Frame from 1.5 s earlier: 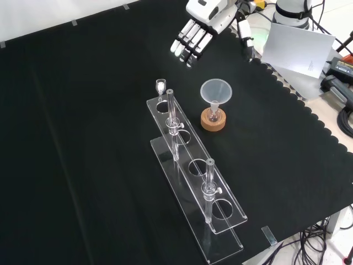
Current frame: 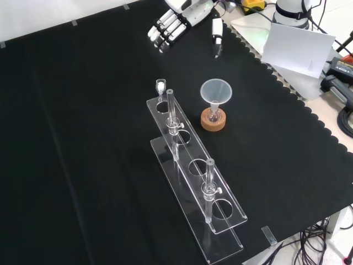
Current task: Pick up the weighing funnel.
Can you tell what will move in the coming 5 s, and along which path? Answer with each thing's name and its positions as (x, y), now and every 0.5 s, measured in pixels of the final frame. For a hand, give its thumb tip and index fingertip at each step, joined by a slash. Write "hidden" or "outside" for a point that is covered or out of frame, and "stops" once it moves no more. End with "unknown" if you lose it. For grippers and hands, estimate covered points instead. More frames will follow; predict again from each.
white five-fingered robot hand: (216, 57)/(162, 51) (197, 60)/(148, 48) (186, 63)/(142, 51) (180, 65)/(141, 58) (174, 68)/(140, 65) (176, 74)/(142, 71) (177, 79)/(144, 77) (179, 83)/(146, 81) (179, 87)/(148, 84) (180, 89)/(150, 88) (178, 91)/(149, 89)

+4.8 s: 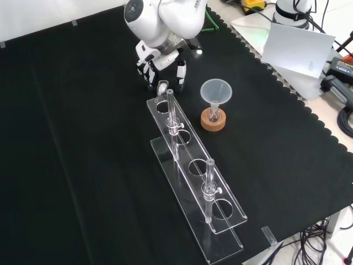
small glass weighing funnel: (162, 89) (162, 89) (162, 89) (163, 89) (163, 88) (162, 89) (161, 88) (161, 87) (160, 85) (159, 78) (158, 70)
white five-fingered robot hand: (180, 91)/(151, 89) (175, 92)/(147, 89) (174, 92)/(149, 89) (174, 91)/(152, 89) (174, 91)/(155, 89) (171, 90)/(155, 89) (170, 89)/(154, 88) (169, 88)/(153, 86) (168, 87)/(152, 84) (168, 79)/(150, 77) (167, 72)/(149, 69)

